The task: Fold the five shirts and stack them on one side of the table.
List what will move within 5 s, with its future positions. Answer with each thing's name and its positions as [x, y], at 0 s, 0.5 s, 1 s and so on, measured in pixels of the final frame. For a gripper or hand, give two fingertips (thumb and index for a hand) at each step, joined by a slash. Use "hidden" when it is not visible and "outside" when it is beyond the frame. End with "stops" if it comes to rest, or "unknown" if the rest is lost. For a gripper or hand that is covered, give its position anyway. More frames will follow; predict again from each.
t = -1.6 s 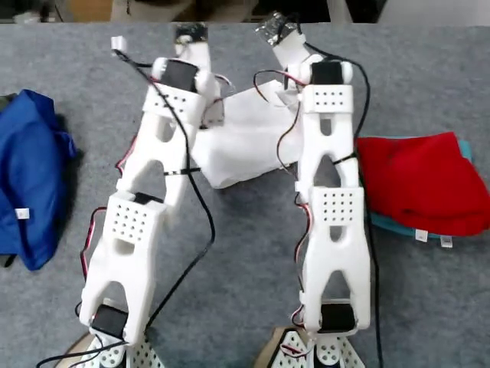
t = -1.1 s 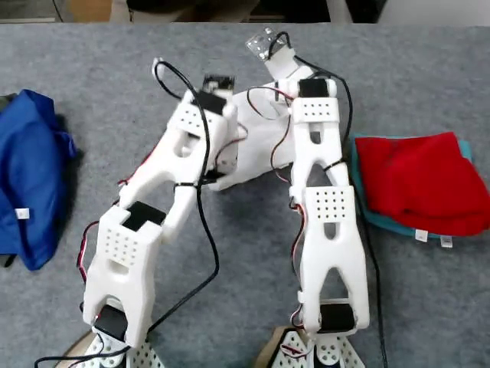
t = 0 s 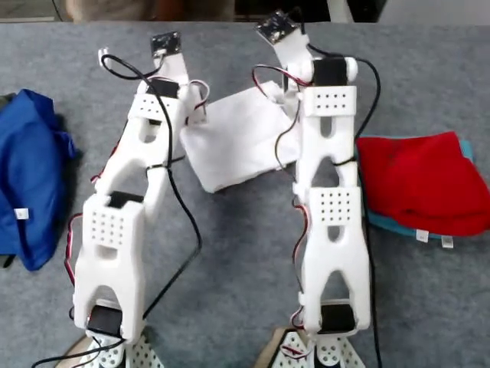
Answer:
left gripper: [177, 127]/[185, 129] [155, 119]/[163, 119] [133, 110]/[141, 110] [104, 106]/[113, 104] [78, 136]/[87, 134] [74, 186]/[83, 184] [65, 210]/[74, 206] [57, 213]/[66, 208] [59, 215]/[67, 210] [60, 218]/[69, 213] [62, 221]/[70, 216]
right gripper: [301, 107]/[309, 104] [307, 103]/[315, 100] [313, 99]/[321, 96] [320, 98]/[328, 95] [342, 117]/[352, 115] [351, 154]/[361, 152] [347, 164]/[363, 163] [320, 144]/[348, 146] [281, 128]/[318, 132] [278, 132]/[314, 136] [274, 135]/[310, 141]

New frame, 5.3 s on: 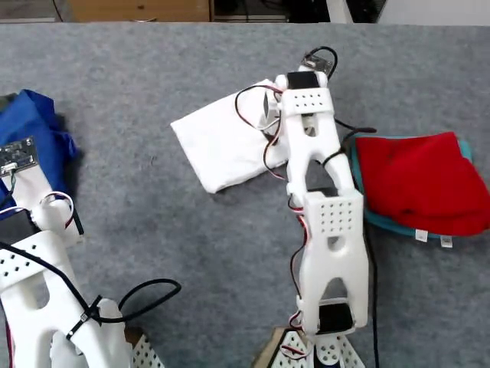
white shirt: [241, 136] [237, 135] [250, 129] [286, 117] [397, 149] [411, 161] [425, 173] [431, 178] stops
left gripper: [63, 222]/[71, 218] [64, 225]/[72, 220] [64, 226]/[73, 222] [64, 226]/[73, 222] [63, 222]/[71, 217] [62, 217]/[70, 212] [60, 212]/[69, 207] [48, 206]/[58, 199] [29, 198]/[42, 189] [19, 194]/[35, 183] [18, 196]/[36, 183]
right gripper: [272, 136]/[307, 143] [278, 133]/[297, 138] [296, 121]/[305, 125] [331, 97]/[339, 100] [446, 133]/[452, 139] [461, 147]/[468, 155] [477, 162]/[483, 171] [442, 166]/[453, 173] [373, 164]/[392, 167] [332, 163]/[356, 163] [329, 163]/[354, 163]

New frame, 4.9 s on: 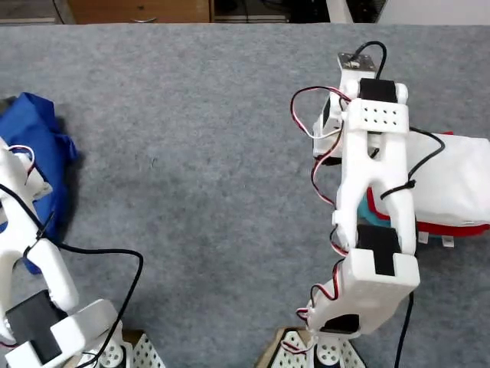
blue printed shirt: [24, 182] [24, 182] [26, 182] [35, 176] [101, 180] [149, 195] [157, 199] [158, 199] [158, 199] [192, 199] [236, 210]
left gripper: [22, 195]/[41, 183] [0, 196]/[13, 184] [13, 198]/[21, 191] [35, 170]/[42, 167] [136, 176]/[144, 177] [174, 190]/[214, 196] [132, 199]/[173, 204] [76, 208]/[108, 209] [19, 217]/[42, 214] [25, 217]/[57, 214] [53, 222]/[98, 215]
right gripper: [332, 163]/[356, 163] [318, 165]/[344, 163] [318, 165]/[344, 163] [318, 165]/[344, 163] [316, 168]/[344, 166] [310, 172]/[343, 168] [272, 174]/[299, 169] [227, 175]/[246, 171] [182, 176]/[192, 172] [224, 164]/[232, 160] [289, 180]/[299, 178]
human hand on the left: outside outside outside [81, 1]/[121, 16] [117, 14]/[161, 31] outside outside outside outside outside outside

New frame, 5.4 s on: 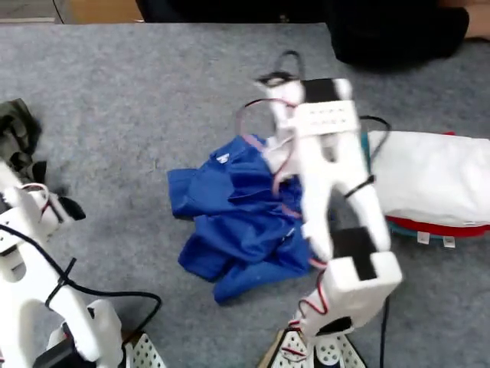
blue printed shirt: [247, 215] [248, 215] [248, 215] [248, 215] [248, 215] [237, 217] [191, 173] [217, 181] [237, 182] [271, 180] [271, 182]
left gripper: [44, 229]/[85, 217] [41, 248]/[77, 234] [41, 249]/[78, 234] [42, 249]/[78, 234] [42, 249]/[79, 235] [42, 249]/[79, 235] [45, 245]/[83, 232] [88, 230]/[132, 231] [125, 207]/[167, 209] [141, 192]/[179, 196] [185, 185]/[216, 192]
right gripper: [286, 179]/[298, 176] [173, 173]/[202, 155] [175, 175]/[196, 162] [177, 178]/[190, 170] [178, 179]/[185, 174] [144, 157]/[152, 152] [108, 22]/[119, 18] [236, 21]/[246, 18] [320, 83]/[330, 83] [404, 100]/[412, 102] [398, 108]/[407, 110]

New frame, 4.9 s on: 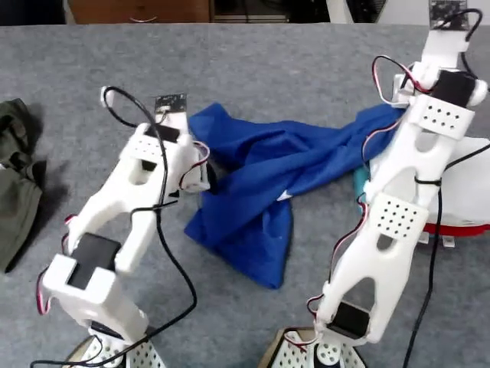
blue printed shirt: [271, 182] [269, 182] [268, 183] [266, 183] [262, 183] [243, 149] [230, 117] [219, 200] [198, 217] [201, 237] [202, 241]
left gripper: [184, 186]/[216, 193] [192, 182]/[217, 188] [201, 178]/[217, 182] [210, 173]/[218, 177] [195, 159]/[204, 163] [140, 87]/[149, 84] [18, 64]/[29, 61] [23, 151]/[33, 147] [32, 170]/[40, 166] [69, 211]/[76, 207] [76, 236]/[84, 231]
right gripper: [400, 108]/[408, 110] [393, 107]/[402, 110] [386, 107]/[395, 109] [380, 106]/[389, 108] [370, 107]/[379, 110] [373, 22]/[384, 21] [452, 2]/[468, 2] [388, 30]/[402, 28] [309, 75]/[321, 71] [275, 170]/[285, 165] [283, 204]/[296, 193]

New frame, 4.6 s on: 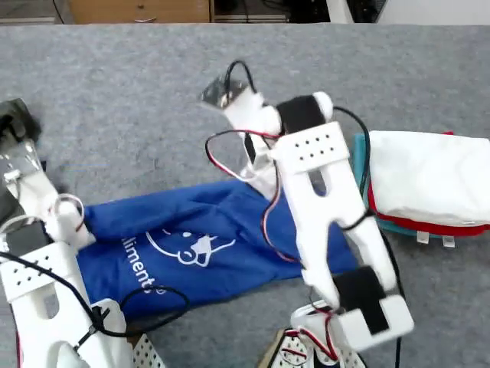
left gripper: [77, 222]/[85, 217] [76, 239]/[83, 235] [74, 254]/[82, 249] stops
right gripper: [271, 191]/[280, 186] [286, 207]/[300, 194] [297, 218]/[315, 200] [292, 214]/[311, 195] [294, 216]/[310, 198] [297, 217]/[309, 201] [297, 217]/[308, 203] [296, 216]/[306, 202] [292, 214]/[304, 200] [286, 212]/[300, 197] [286, 207]/[299, 194]

